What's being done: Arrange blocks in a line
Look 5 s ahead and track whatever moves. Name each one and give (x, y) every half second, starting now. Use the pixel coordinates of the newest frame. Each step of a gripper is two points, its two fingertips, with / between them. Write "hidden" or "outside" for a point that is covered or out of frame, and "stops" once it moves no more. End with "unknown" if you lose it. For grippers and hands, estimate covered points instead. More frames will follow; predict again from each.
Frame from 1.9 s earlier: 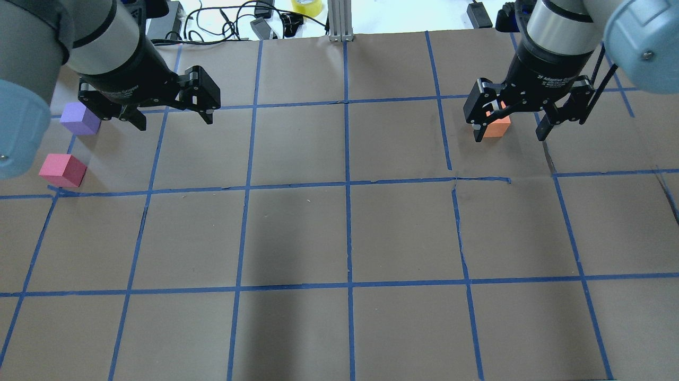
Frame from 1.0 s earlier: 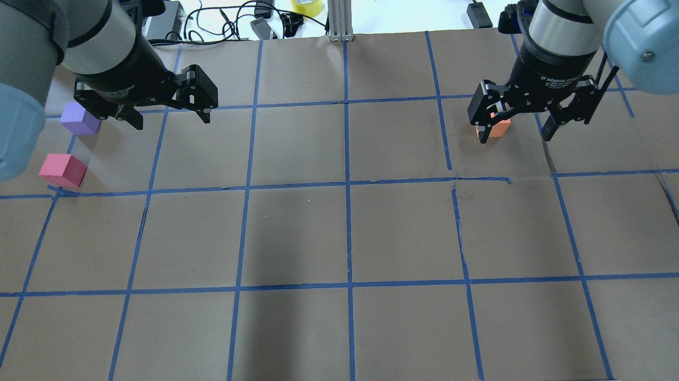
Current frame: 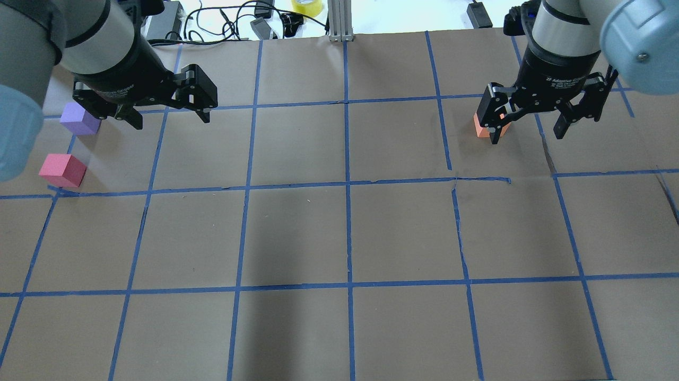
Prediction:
orange block: (491, 120) (491, 120) (491, 120) (491, 120) (491, 120) (491, 120) (491, 120) (476, 118) (443, 115) (397, 119) (350, 131)
robot's right gripper: (495, 138)/(554, 134) (493, 116)/(549, 110) (490, 98)/(539, 94) (484, 103)/(525, 100) (475, 110)/(512, 106) (475, 115)/(512, 112) (478, 122)/(512, 119) (476, 120)/(498, 120) (446, 111)/(468, 112) (384, 119)/(406, 122) (339, 133)/(361, 135)

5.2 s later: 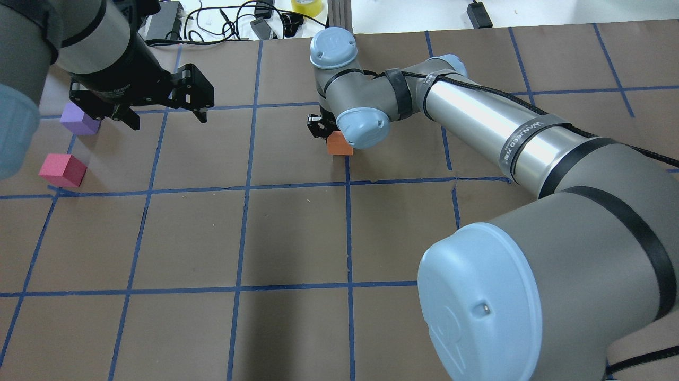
orange block: (341, 138) (334, 141) (333, 142) (333, 142) (333, 142) (333, 142) (333, 142) (333, 142) (332, 142) (308, 125) (231, 113)
robot's left gripper: (141, 124)/(202, 117) (141, 126)/(201, 118) (133, 111)/(191, 102) (166, 104)/(214, 100) (245, 116)/(286, 109) (311, 121)/(349, 121) (316, 132)/(352, 135) (315, 137)/(350, 140) (318, 141)/(348, 143) (313, 130)/(333, 131) (221, 109)/(241, 104)
robot's right gripper: (333, 140)/(355, 141) (326, 144)/(348, 145) (317, 140)/(352, 141) (352, 103)/(392, 104) (432, 88)/(484, 84) (445, 91)/(500, 88) stops

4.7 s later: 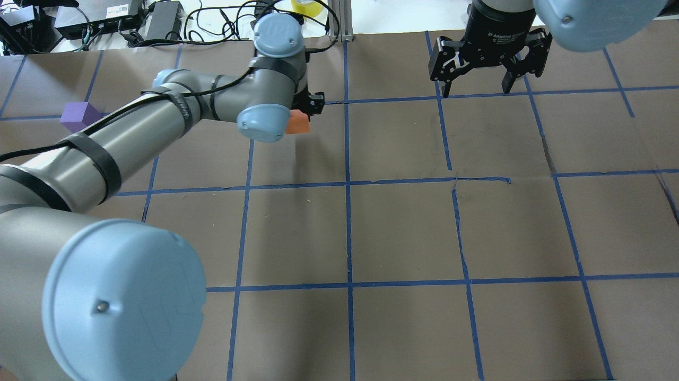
orange block: (296, 116) (194, 111) (112, 118) (58, 131) (54, 131) (61, 140) (64, 140) (67, 141) stops
robot's left gripper: (284, 118)/(305, 116) (186, 112)/(207, 106) (104, 120)/(126, 117) (53, 133)/(74, 130) (50, 133)/(71, 131) (55, 143)/(75, 141) (53, 140)/(73, 140) (59, 140)/(78, 140) (67, 143)/(86, 143) (69, 145)/(88, 145) (51, 136)/(84, 137)

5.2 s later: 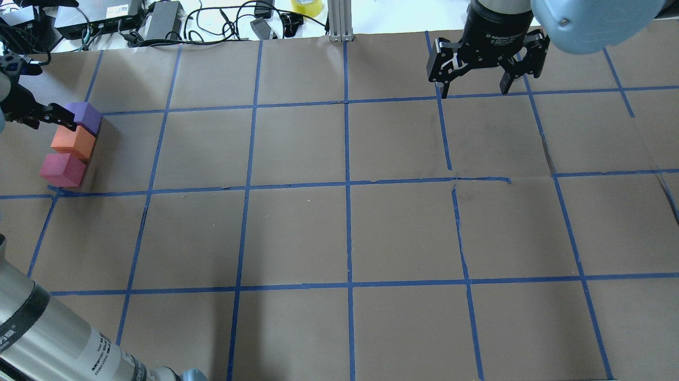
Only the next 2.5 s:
robot's left gripper: (37, 125)/(72, 126) outside/(32, 113) (46, 91)/(100, 83) (168, 92)/(223, 84) (187, 97)/(242, 91) (184, 99)/(240, 94)
robot's right gripper: (446, 93)/(501, 90) (446, 94)/(501, 90) (457, 93)/(512, 87) (462, 89)/(518, 84) (456, 86)/(512, 83) (456, 84)/(513, 80)

